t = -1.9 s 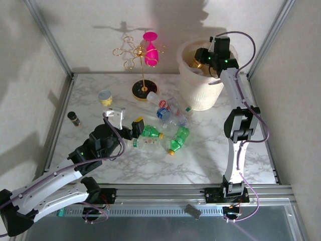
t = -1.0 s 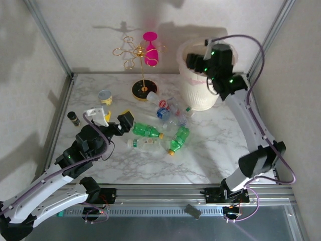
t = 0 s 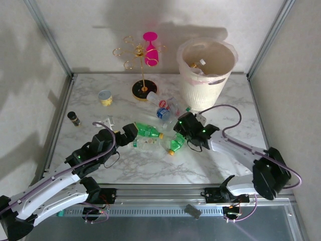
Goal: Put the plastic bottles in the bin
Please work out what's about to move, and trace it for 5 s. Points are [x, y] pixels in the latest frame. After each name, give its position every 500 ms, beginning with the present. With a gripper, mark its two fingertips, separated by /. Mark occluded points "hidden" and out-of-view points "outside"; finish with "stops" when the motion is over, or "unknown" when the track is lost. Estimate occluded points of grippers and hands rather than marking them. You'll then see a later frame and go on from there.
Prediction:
green soda bottle with yellow cap: [179, 140] [179, 140] [179, 139] [180, 138] [186, 128] [211, 79] [221, 47] [217, 46] [213, 56] [206, 63] [202, 64]
robot's left gripper: [119, 131]/[133, 125] [119, 133]/[134, 127] [117, 131]/[132, 125] [107, 128]/[123, 122] [110, 124]/[126, 121] [123, 112]/[140, 112] [131, 105]/[148, 106] [137, 107]/[153, 109] [138, 108]/[154, 110] [137, 108]/[154, 110] [125, 114]/[142, 113]
robot's right gripper: [179, 127]/[192, 136] [176, 133]/[186, 141] [177, 134]/[185, 140] [179, 133]/[186, 139] [184, 125]/[191, 130] [205, 72]/[213, 76] [221, 41]/[229, 45] [216, 39]/[225, 41] [208, 57]/[218, 58] [206, 57]/[221, 59] [204, 51]/[222, 53]

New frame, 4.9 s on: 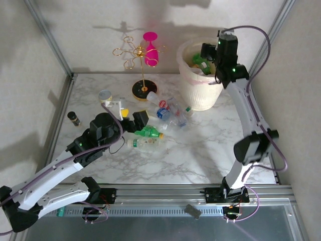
green soda bottle with yellow cap: [147, 131] [147, 131] [147, 131] [147, 132] [145, 134] [142, 137] stops
clear bottle with green cap: [184, 106] [184, 106] [184, 106] [183, 105] [181, 104] [180, 102] [178, 100] [176, 97] [177, 98] [177, 98] [181, 91]
clear bottle with green neck band: [146, 144] [146, 144] [146, 144] [146, 144] [144, 147] [143, 150] stops
clear bottle with white cap: [151, 120] [151, 120] [151, 120] [151, 121] [149, 122] [146, 124] stops
clear bottle with blue label: [169, 118] [169, 118] [169, 118] [168, 119] [167, 122] [166, 125] stops
frosted bottle with red logo: [158, 101] [158, 101] [158, 101] [157, 101] [154, 102] [151, 103] stops
bluish clear bottle: [177, 112] [177, 112] [177, 112] [177, 113] [176, 116] [175, 119] stops
robot's left gripper: [128, 110]/[145, 110] [115, 127]/[128, 121] [117, 128]/[130, 122] [117, 125]/[130, 121] [118, 124]/[131, 120] [118, 123]/[131, 120] [118, 122]/[131, 119] [118, 121]/[131, 118] [117, 118]/[130, 116] [118, 118]/[132, 117] [129, 103]/[145, 103]
robot's right gripper: [207, 47]/[225, 49] [175, 86]/[188, 84] [181, 106]/[190, 104] [183, 103]/[190, 102] [179, 102]/[189, 100] [174, 105]/[184, 103] [174, 105]/[184, 102] [172, 101]/[181, 98] [174, 103]/[182, 100] [172, 102]/[180, 100] [175, 92]/[184, 88]

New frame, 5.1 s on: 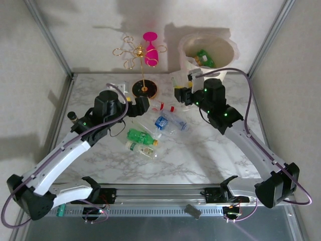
clear bottle with green cap: [181, 90] [206, 44] [208, 47] [208, 59] [208, 61] [209, 63] [209, 66] stops
robot's left gripper: [130, 99]/[147, 98] [135, 94]/[149, 90] [139, 97]/[152, 93] [140, 97]/[153, 93] [139, 97]/[152, 93] [134, 96]/[147, 92] [122, 100]/[135, 96] [109, 129]/[123, 121] [104, 142]/[116, 130] [101, 142]/[114, 130] [101, 141]/[113, 130]
robot's right gripper: [176, 88]/[185, 84] [204, 33]/[215, 34] [203, 42]/[212, 43] [201, 54]/[211, 56] [199, 55]/[214, 58] [202, 55]/[218, 58] [188, 51]/[204, 52] [157, 103]/[170, 97] [141, 152]/[151, 141] [140, 159]/[150, 147] [141, 159]/[150, 148]

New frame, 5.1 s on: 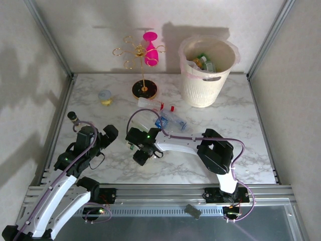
clear bottle with green neck band: [142, 152] [141, 151] [145, 134] [160, 101] [199, 50] [210, 38] hidden hidden hidden hidden hidden
robot's left gripper: [100, 141]/[113, 129] [99, 137]/[112, 125] [105, 127]/[117, 118] [131, 110]/[147, 107] [134, 96]/[152, 93] [143, 102]/[160, 101] [143, 103]/[160, 102] [143, 104]/[160, 103] [140, 103]/[158, 102] [128, 104]/[145, 100] [117, 137]/[129, 124]
robot's right gripper: [141, 160]/[150, 149] [140, 157]/[146, 149] [143, 139]/[150, 132] [160, 107]/[170, 103] [199, 49]/[211, 49] [204, 48]/[215, 49] [201, 62]/[212, 63] [199, 63]/[214, 65] [201, 57]/[217, 60] [187, 58]/[202, 57] [171, 89]/[185, 85]

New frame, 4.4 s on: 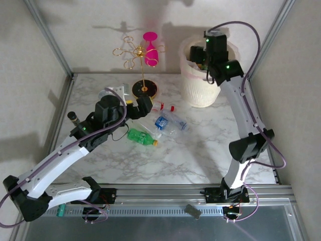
green soda bottle with yellow cap: [141, 138] [141, 138] [141, 138] [141, 138] [141, 139] [134, 127] [129, 119] [133, 119] [133, 119] [134, 119] [168, 80]
robot's left gripper: [133, 101]/[150, 99] [117, 129]/[129, 117] [122, 142]/[130, 128] [130, 140]/[138, 129] [132, 138]/[138, 130] [124, 123]/[131, 117] [121, 109]/[127, 109] [126, 109]/[132, 111] [127, 109]/[133, 112] [120, 107]/[129, 112] [112, 107]/[125, 107]
robot's right gripper: [195, 51]/[212, 52] [171, 84]/[185, 81] [172, 93]/[186, 89] [173, 94]/[187, 89] [172, 94]/[186, 90] [168, 97]/[181, 92] [149, 115]/[156, 106] [139, 130]/[140, 121] [136, 127]/[136, 121] [136, 124]/[137, 120] [164, 86]/[172, 83]

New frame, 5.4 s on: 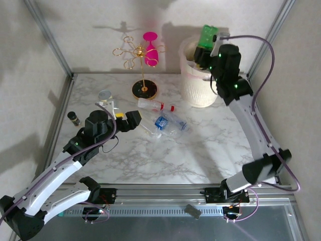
green soda bottle with yellow cap: [205, 45] [211, 49] [209, 55] [208, 61] stops
robot's left gripper: [123, 114]/[139, 112] [126, 115]/[142, 113] [127, 115]/[142, 113] [124, 114]/[139, 112] [116, 114]/[131, 111] [112, 125]/[126, 116] [99, 138]/[111, 125] [101, 137]/[113, 124] [101, 136]/[114, 123] [101, 135]/[113, 122] [103, 126]/[115, 116]
robot's right gripper: [199, 49]/[209, 50] [206, 50]/[215, 51] [200, 59]/[213, 60] [202, 52]/[218, 54] [189, 62]/[205, 61] [161, 99]/[173, 93] [140, 116]/[150, 109] [134, 119]/[144, 113] [134, 127]/[142, 121] [136, 131]/[142, 126] [135, 126]/[141, 121]

